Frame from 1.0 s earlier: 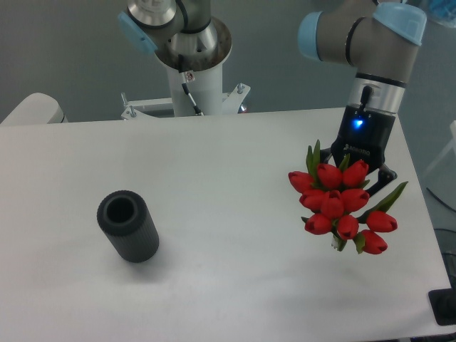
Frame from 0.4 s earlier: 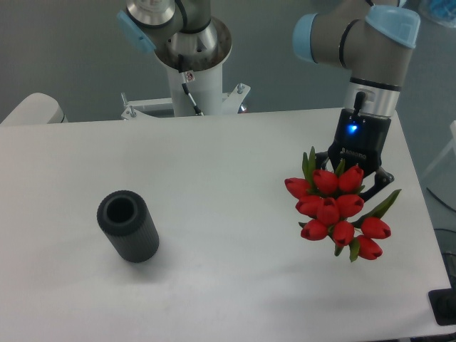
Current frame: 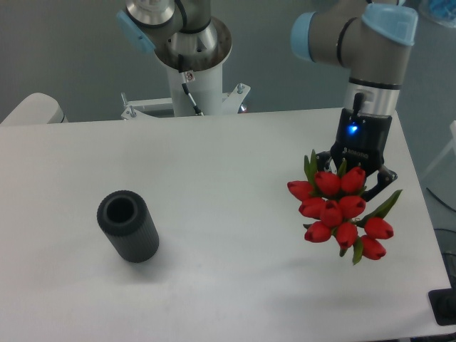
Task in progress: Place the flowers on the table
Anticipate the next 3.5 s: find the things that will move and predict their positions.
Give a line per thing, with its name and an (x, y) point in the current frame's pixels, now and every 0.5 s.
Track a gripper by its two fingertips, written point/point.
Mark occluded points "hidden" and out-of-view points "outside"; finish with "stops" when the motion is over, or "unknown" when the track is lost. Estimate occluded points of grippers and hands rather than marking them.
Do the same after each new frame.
red tulip bouquet: (340, 209) (318, 228) (286, 228) (277, 232) (269, 236) (263, 240) (261, 244) (259, 247)
black gripper: (343, 205)/(355, 208) (329, 216)/(340, 220) (299, 212)/(309, 219) (289, 216)/(297, 223) (278, 220)/(286, 227) (280, 219)/(294, 230) (298, 213)/(326, 234) (316, 207)/(358, 237)

